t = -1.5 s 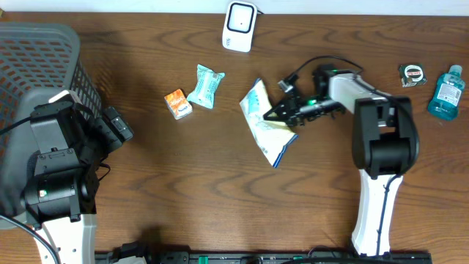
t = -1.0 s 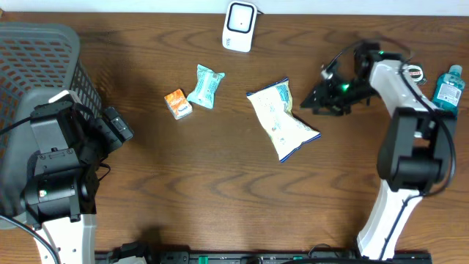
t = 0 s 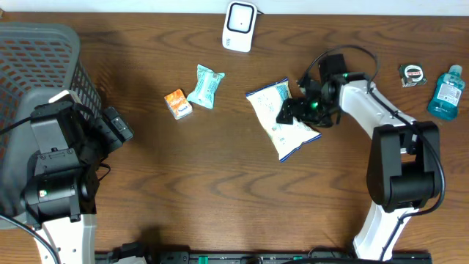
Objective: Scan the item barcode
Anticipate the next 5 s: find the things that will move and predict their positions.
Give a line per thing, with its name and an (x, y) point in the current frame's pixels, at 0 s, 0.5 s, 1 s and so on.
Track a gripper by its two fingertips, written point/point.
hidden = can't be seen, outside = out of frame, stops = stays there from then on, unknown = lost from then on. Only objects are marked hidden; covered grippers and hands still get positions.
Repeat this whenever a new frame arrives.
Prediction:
yellow and white snack bag: (281, 120) (279, 119) (276, 118) (276, 118) (272, 116) (264, 90) (258, 62) (258, 57) (260, 58) (287, 80) (317, 104)
robot's right gripper: (278, 120)/(303, 123) (283, 126)/(283, 126) (272, 116)/(294, 120) (275, 103)/(293, 105) (269, 111)/(269, 111) (264, 78)/(264, 78) (256, 48)/(256, 48) (258, 45)/(258, 45) (259, 47)/(259, 47) (285, 69)/(285, 69) (323, 100)/(323, 100)

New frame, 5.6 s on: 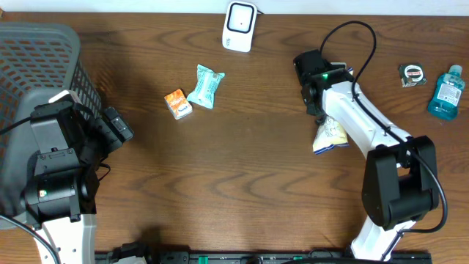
yellow and white snack bag: (331, 109) (317, 112) (301, 113) (317, 121) (323, 122) (323, 122) (323, 122) (327, 122) (305, 115) (287, 107) (300, 109)
robot's right gripper: (337, 105)/(337, 105) (310, 106)/(318, 106) (294, 108)/(294, 108) (321, 102)/(321, 102) (317, 105)/(322, 104) (283, 114)/(311, 108) (292, 126)/(321, 118) (313, 122)/(320, 121) (293, 112)/(293, 112) (278, 97)/(278, 97) (297, 103)/(297, 103)

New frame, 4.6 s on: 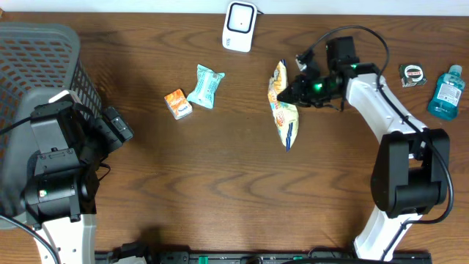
yellow and white snack bag: (284, 105) (305, 110) (313, 116) (311, 119) (311, 119) (311, 119) (304, 119) (297, 119) (295, 120) (295, 120) (287, 117)
robot's right gripper: (279, 99)/(279, 99) (304, 102)/(307, 105) (323, 114)/(336, 124) (331, 108)/(346, 117) (319, 113)/(341, 119) (316, 115)/(335, 121) (307, 117)/(311, 119) (301, 123)/(315, 129) (302, 114)/(329, 125) (290, 118)/(315, 130) (292, 119)/(304, 126)

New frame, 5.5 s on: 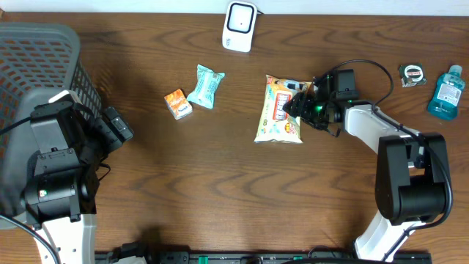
yellow and white snack bag: (282, 109) (281, 110) (281, 110) (278, 110) (273, 107) (260, 100) (253, 97) stops
robot's right gripper: (285, 109)/(300, 118) (291, 118)/(291, 118) (293, 104)/(293, 104) (289, 106)/(312, 115) (271, 107)/(289, 118) (270, 114)/(270, 114) (266, 88)/(266, 88) (262, 90)/(275, 103) (268, 52)/(295, 58) (255, 66)/(281, 68) (246, 80)/(267, 79)

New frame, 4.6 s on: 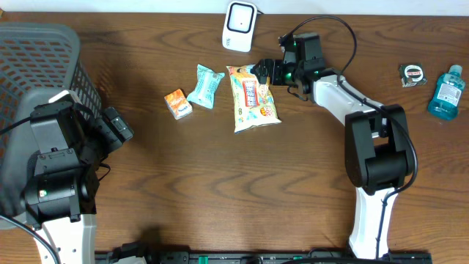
yellow and white snack bag: (253, 97) (253, 97) (248, 93) (244, 89) (241, 96) (237, 103) (238, 93) (254, 46) (248, 27) (237, 16) (244, 12)
robot's right gripper: (253, 69)/(279, 70) (244, 85)/(261, 83) (245, 100)/(245, 100) (252, 76)/(252, 76) (252, 85)/(254, 89) (236, 103)/(247, 106) (238, 95)/(238, 95) (263, 40)/(263, 40) (251, 13)/(251, 13) outside (245, 2)/(245, 2)

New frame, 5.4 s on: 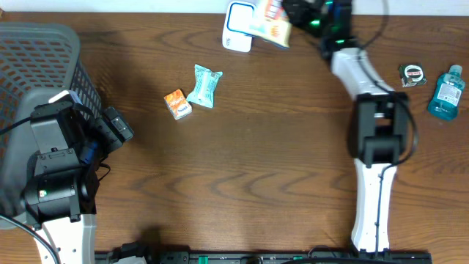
yellow and white snack bag: (273, 15) (359, 38) (397, 69) (398, 83) stops
robot's right gripper: (291, 3)/(291, 3) (381, 15)/(381, 15) (421, 48)/(432, 54) (440, 29)/(460, 39) (325, 19)/(346, 24) (224, 53)/(246, 54) (184, 72)/(214, 71) (193, 81)/(223, 81) (211, 98)/(239, 96) (210, 77)/(232, 72) (202, 51)/(210, 50)

